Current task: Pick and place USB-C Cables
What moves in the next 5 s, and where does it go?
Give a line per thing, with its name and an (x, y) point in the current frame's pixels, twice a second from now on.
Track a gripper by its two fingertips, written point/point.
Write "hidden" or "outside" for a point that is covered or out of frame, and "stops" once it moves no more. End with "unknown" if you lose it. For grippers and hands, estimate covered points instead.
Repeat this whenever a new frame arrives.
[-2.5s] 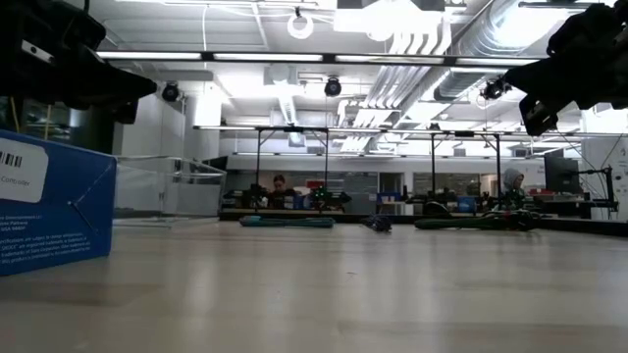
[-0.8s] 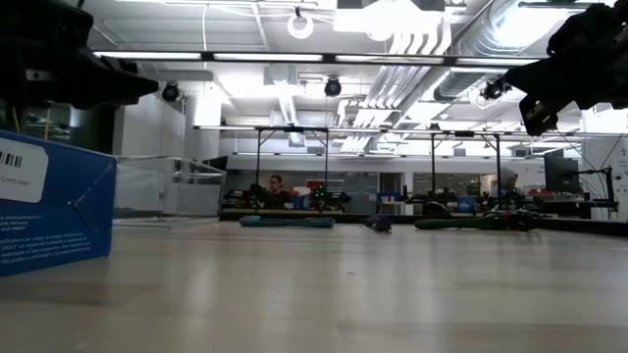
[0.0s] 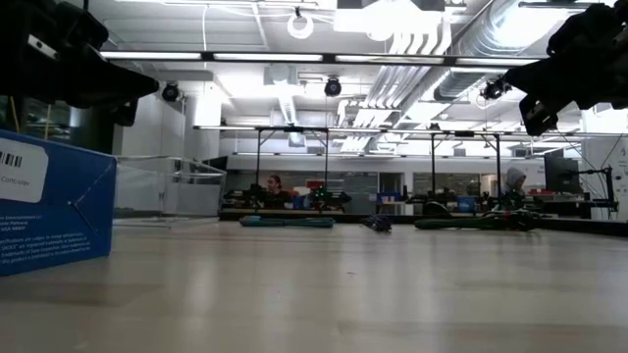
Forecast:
robot's left gripper: (156, 86)/(156, 86) (157, 87)/(155, 86) (166, 97)/(155, 86) (167, 97)/(154, 84) (173, 17)/outside outside outside outside (266, 27)/(261, 10) stops

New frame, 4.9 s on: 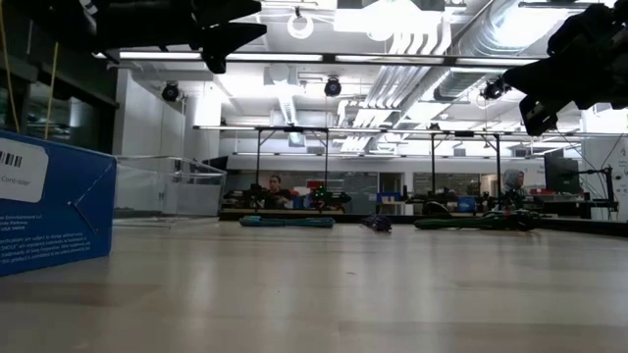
robot's left gripper: (266, 27)/(262, 9) (266, 28)/(262, 8) (266, 29)/(262, 9) (266, 29)/(262, 9) (266, 37)/(263, 17) (265, 33)/(265, 29) (265, 36)/(265, 36) (264, 58)/(264, 58) (264, 60)/(264, 60) stops
robot's right gripper: (504, 80)/(504, 80) (506, 76)/(499, 85) (512, 67)/(492, 94) outside/(493, 17) outside outside outside outside/(474, 8) (469, 44)/(490, 47) (492, 111)/(513, 105) (491, 174)/(514, 172)

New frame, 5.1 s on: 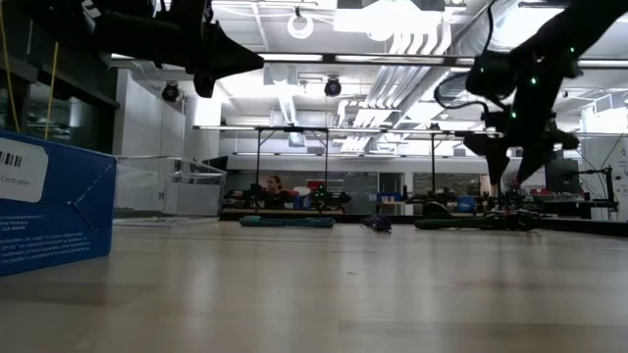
black coiled cable with red strap: (518, 221) (518, 221) (517, 221) (513, 221) (508, 221) (506, 215) (501, 182) (477, 127) (455, 92) (462, 30) (502, 11)
robot's right gripper: (494, 183)/(519, 181) (495, 200)/(520, 201) (487, 223)/(513, 222) (487, 229)/(512, 228) (496, 230)/(503, 229) (497, 228)/(504, 228) (476, 184)/(482, 185) (462, 130)/(468, 133) (424, 92)/(425, 97) (444, 5)/(439, 14) outside

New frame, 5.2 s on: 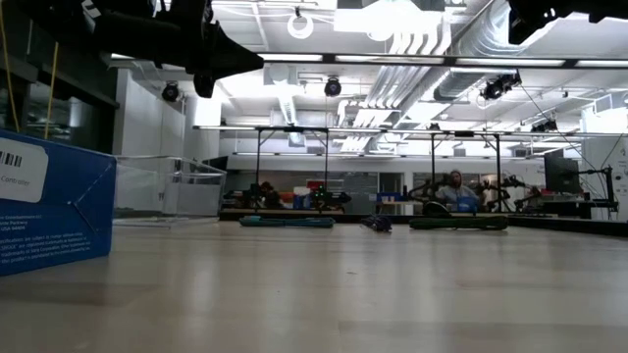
black coiled cable with red strap: (518, 3) (498, 2) (440, 13) (404, 43) (383, 33) (378, 34) (365, 35) (347, 36) (345, 36) (332, 40) (303, 42)
robot's left gripper: (264, 64)/(264, 64) (273, 48)/(273, 48) (281, 25)/(281, 23) (325, 19)/(326, 13) (341, 32)/(345, 13) (339, 25)/(346, 5) (342, 16)/outside (343, 21)/outside (345, 16)/(346, 13) (346, 18)/(346, 18) (311, 17)/(311, 17)
robot's right gripper: outside outside outside/(416, 4) (383, 32)/(382, 38) (362, 18)/(360, 25) (354, 15)/(352, 22) (344, 15)/(342, 23) (319, 24)/(318, 31) (320, 25)/(319, 32) (321, 26)/(318, 47) (375, 36)/(374, 54)

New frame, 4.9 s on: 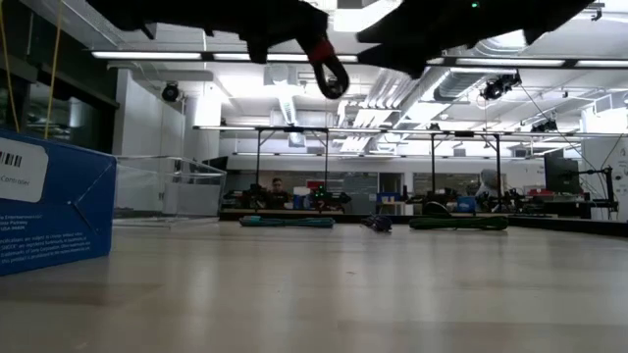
black coiled cable with red strap: (316, 45) (253, 29) (245, 42) (210, 78) (176, 115) (164, 156) (157, 181) (147, 186) (144, 198) (146, 202) (149, 206)
robot's left gripper: (325, 21)/(325, 21) (262, 8)/(262, 8) (255, 16)/(255, 15) (227, 76)/(228, 75) (190, 111)/(191, 112) (183, 164)/(184, 164) (183, 179)/(183, 179) (171, 194)/(171, 194) (166, 204)/(166, 204) stops
robot's right gripper: (359, 39)/(358, 58) (429, 11)/(425, 34) outside/(425, 24) (430, 1)/(425, 26) (430, 1)/(425, 26) (430, 0)/(424, 26) (430, 2)/(424, 27) stops

